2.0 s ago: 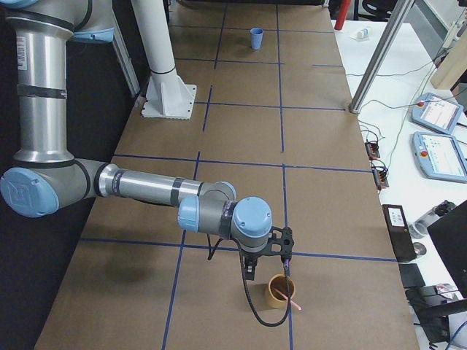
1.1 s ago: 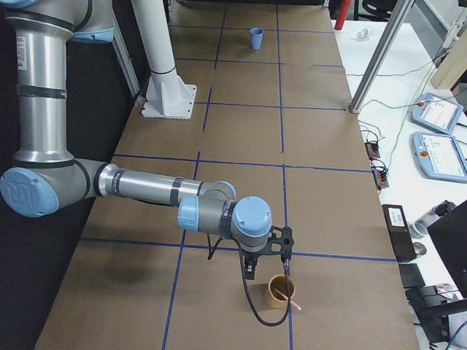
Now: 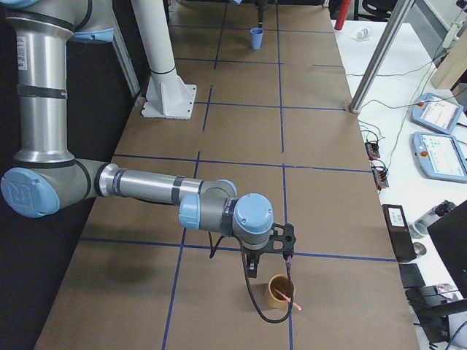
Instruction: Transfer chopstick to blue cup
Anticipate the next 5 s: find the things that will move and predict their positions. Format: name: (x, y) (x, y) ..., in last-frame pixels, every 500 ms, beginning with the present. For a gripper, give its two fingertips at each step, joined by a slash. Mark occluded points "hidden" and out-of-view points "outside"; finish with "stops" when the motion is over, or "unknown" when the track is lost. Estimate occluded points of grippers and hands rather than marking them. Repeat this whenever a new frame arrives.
blue cup: (256, 39) (257, 39) (259, 37) (261, 35) (264, 33) (263, 49) (261, 70) (259, 91) (258, 97) stops
robot's left gripper: (260, 23)/(259, 29) (256, 30)/(256, 36) (256, 35)/(256, 37) (256, 28)/(256, 28) (264, 26)/(264, 26) (262, 63)/(263, 63) (258, 88)/(258, 88) (257, 90)/(257, 91) (257, 87)/(258, 92) (259, 68)/(262, 75) (262, 42)/(263, 49)
robot's right gripper: (255, 241)/(253, 269) (255, 241)/(253, 269) (255, 241)/(253, 269) (258, 237)/(256, 266) (258, 236)/(258, 264) (259, 235)/(258, 263) (259, 234)/(258, 263) (260, 233)/(259, 262) (260, 233)/(260, 262) (260, 230)/(259, 259) (257, 235)/(257, 264)

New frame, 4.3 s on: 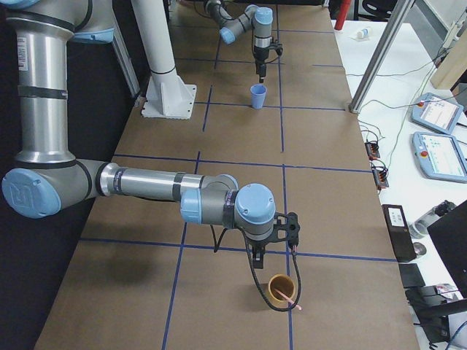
pink chopstick: (286, 298) (286, 298) (286, 298) (286, 298) (286, 298) (286, 298) (286, 298) (286, 297) (288, 293) (290, 292) (296, 287)
robot's left gripper: (258, 75)/(261, 83) (261, 49)/(263, 55) (265, 31)/(263, 39) stops
robot's right gripper: (260, 232)/(260, 260) (259, 231)/(259, 259) (258, 253)/(256, 283) (276, 268)/(274, 300) (288, 275)/(285, 307) (286, 281)/(283, 313) (293, 282)/(291, 313) (298, 280)/(296, 309) (301, 286)/(299, 305) (305, 290)/(304, 297) (315, 285)/(314, 288)

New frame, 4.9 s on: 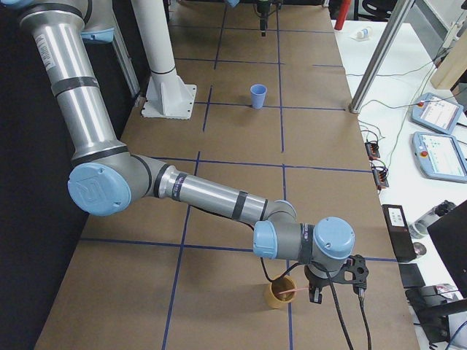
pink chopstick: (294, 290) (303, 272) (309, 239) (309, 170) (297, 129) (278, 104) (261, 81) (266, 77) (269, 76) (269, 79) (269, 83)
robot's left gripper: (265, 30)/(264, 37) (265, 30)/(264, 37) (265, 30)/(263, 37) (265, 29)/(263, 36) (267, 21)/(266, 29) (272, 8)/(269, 16) (271, 2)/(267, 10) stops
robot's right gripper: (312, 287)/(312, 290) (327, 277)/(327, 280) (331, 239)/(331, 242) (336, 160)/(336, 163) (311, 104)/(311, 105) (280, 75)/(279, 76) (271, 74)/(271, 75) (278, 69)/(277, 70) (280, 67)/(280, 68) (277, 71)/(276, 72) (279, 63)/(275, 71)

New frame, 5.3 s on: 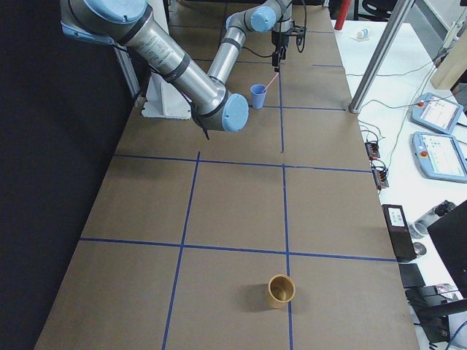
robot's left gripper: (272, 0)/(269, 8) outside outside outside outside outside outside stops
robot's right gripper: (283, 66)/(277, 78) (277, 106)/(276, 122) (270, 157)/(272, 178) (265, 213)/(263, 240) (260, 233)/(258, 260) (260, 224)/(257, 250) (259, 221)/(255, 247) (257, 223)/(253, 249) (255, 227)/(250, 254) stops

